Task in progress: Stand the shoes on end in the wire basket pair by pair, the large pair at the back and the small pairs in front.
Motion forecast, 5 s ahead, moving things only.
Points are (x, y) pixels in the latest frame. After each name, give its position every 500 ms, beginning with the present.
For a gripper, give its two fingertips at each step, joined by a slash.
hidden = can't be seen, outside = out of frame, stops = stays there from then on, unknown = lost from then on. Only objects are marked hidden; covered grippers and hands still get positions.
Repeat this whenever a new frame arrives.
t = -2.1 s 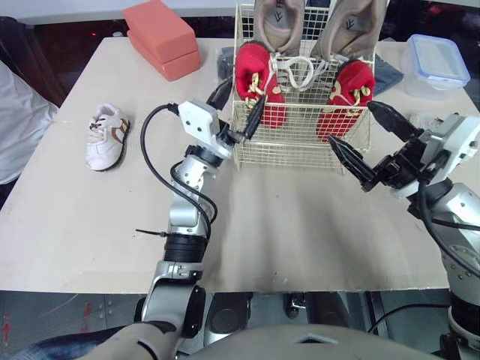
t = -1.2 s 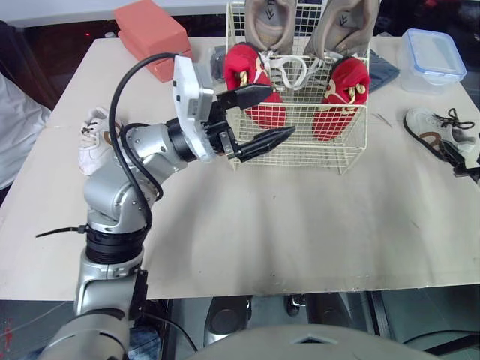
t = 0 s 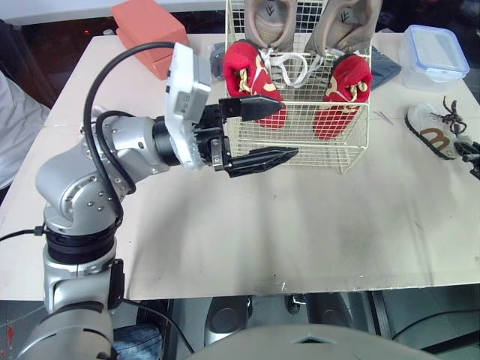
white sneaker with brown laces: (437, 131) (425, 85) (355, 113) (312, 140) (305, 131) (310, 125) (316, 119) (322, 119) (345, 121) (355, 122) (359, 123)
left gripper: (283, 105)/(299, 151) (265, 97)/(280, 139) (256, 85)/(270, 127) (264, 101)/(278, 140) (276, 129)/(288, 159) (283, 134)/(293, 144) (289, 128)/(300, 141) (287, 121)/(303, 148) (277, 114)/(294, 148) (269, 116)/(286, 153) (263, 119)/(279, 155)
right gripper: (471, 139)/(454, 144) (460, 101)/(453, 110) (396, 112)/(395, 125) (347, 127)/(350, 138) (339, 116)/(338, 134) (365, 101)/(346, 149) (349, 110)/(328, 123) (343, 115)/(335, 122) (363, 119)/(355, 127) (373, 119)/(363, 129) (405, 115)/(373, 129)

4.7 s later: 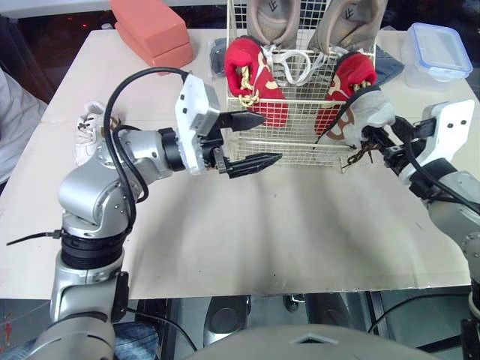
white sneaker with brown laces: (355, 122) (361, 124) (351, 120) (352, 120) (353, 120) (353, 120) (353, 120) (350, 120) (344, 119) (348, 119) (352, 119)
white sneaker with white laces: (97, 138) (97, 138) (97, 138) (97, 137) (96, 136) (95, 135) (95, 135) (92, 138) (84, 139) (77, 127) (83, 76)
left gripper: (266, 119)/(283, 155) (260, 119)/(277, 155) (224, 108)/(244, 139) (184, 111)/(198, 132) (143, 115)/(153, 126) (112, 116)/(118, 119) (119, 115)/(126, 120) (115, 120)/(121, 124) (101, 123)/(105, 126) (81, 105)/(85, 108) (73, 49)/(78, 52)
right gripper: (375, 118)/(363, 130) (425, 112)/(379, 129) (409, 121)/(374, 150) (377, 132)/(347, 166) (345, 142)/(320, 182) (320, 151)/(298, 195) (321, 149)/(299, 193) (323, 148)/(300, 190) (324, 147)/(300, 189) (322, 143)/(298, 187) (320, 137)/(297, 183)

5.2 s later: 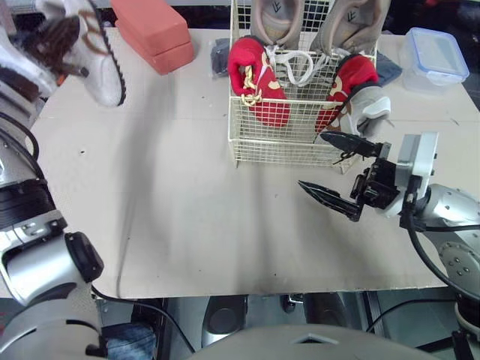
white sneaker with white laces: (89, 45) (182, 16) (228, 39) (243, 62) (241, 79) (240, 80) (246, 80) (258, 79) (268, 80) (275, 81) (282, 83)
left gripper: (73, 16)/(79, 20) (141, 0)/(151, 0) (205, 4)/(218, 3) (231, 30)/(244, 31) (239, 63)/(251, 67) (240, 65)/(252, 69) (247, 65)/(258, 70) (259, 64)/(271, 69) (266, 65)/(282, 75) (264, 68)/(290, 92) (262, 71)/(298, 108)
right gripper: (319, 134)/(298, 181) (349, 121)/(323, 164) (352, 117)/(323, 158) (349, 114)/(320, 155) (352, 117)/(322, 156) (353, 117)/(322, 156) (345, 118)/(315, 155) (332, 117)/(301, 153) (322, 117)/(294, 147) (318, 116)/(297, 137) (314, 115)/(300, 127)

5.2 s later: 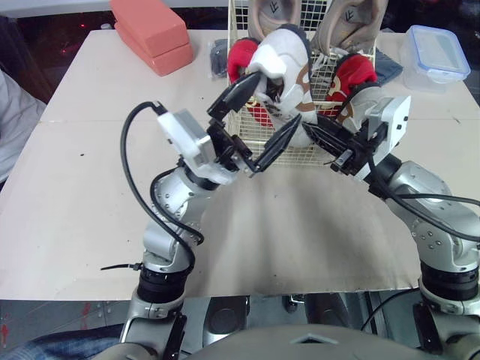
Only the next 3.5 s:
white sneaker with white laces: (285, 84) (285, 87) (278, 88) (262, 88) (245, 88) (245, 111) (249, 119) (248, 120)
left gripper: (261, 73)/(301, 114) (251, 69)/(284, 98) (239, 69)/(265, 89) (226, 78)/(246, 90) (213, 86)/(227, 91) (222, 109)/(230, 115) (228, 131)/(248, 142) (219, 164)/(246, 183)
right gripper: (312, 115)/(301, 123) (311, 118)/(302, 127) (316, 121)/(305, 133) (329, 122)/(312, 144) (342, 123)/(318, 154) (347, 126)/(322, 158) (352, 129)/(326, 164) (369, 160)/(344, 191)

